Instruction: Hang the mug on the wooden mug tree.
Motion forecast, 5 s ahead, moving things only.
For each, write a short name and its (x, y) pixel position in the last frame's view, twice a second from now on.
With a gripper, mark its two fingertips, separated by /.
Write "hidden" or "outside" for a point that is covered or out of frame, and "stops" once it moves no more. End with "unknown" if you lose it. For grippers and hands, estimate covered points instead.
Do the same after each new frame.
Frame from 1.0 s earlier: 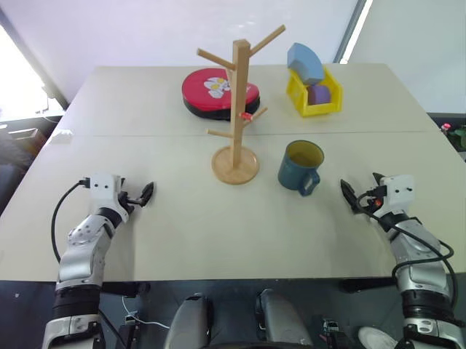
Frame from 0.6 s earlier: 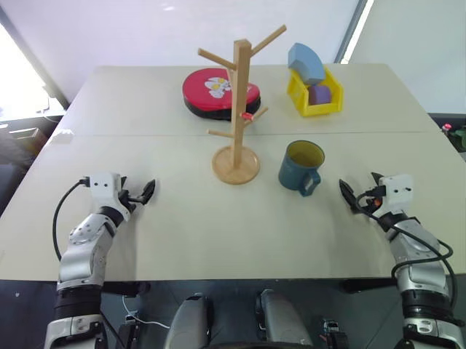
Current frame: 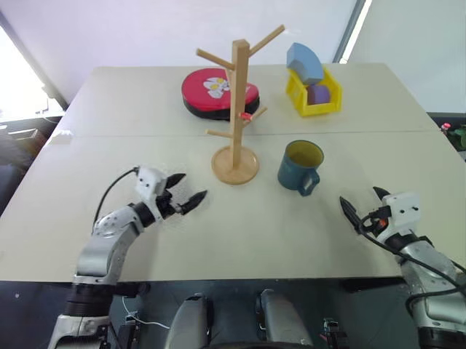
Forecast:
blue mug with yellow interior: (301, 167) (301, 167) (307, 166) (311, 166) (311, 166) (312, 176) (265, 177) (249, 147) (235, 137) (235, 142) (247, 143)
left gripper: (186, 174)/(208, 190) (239, 191)/(253, 222) (240, 194)/(255, 225) (241, 194)/(256, 225) (240, 193)/(255, 224) (241, 187)/(257, 217) (216, 175)/(234, 202) (198, 161)/(217, 185) (186, 145)/(205, 169) (189, 140)/(208, 165) (168, 141)/(191, 159)
right gripper: (340, 196)/(373, 187) (301, 199)/(306, 197) (314, 185)/(317, 184) (325, 191)/(335, 188) (325, 179)/(339, 176) (328, 178)/(334, 176) (285, 159)/(289, 154) (268, 123)/(273, 119) (251, 113)/(256, 108) (244, 124)/(248, 119) (277, 153)/(294, 129)

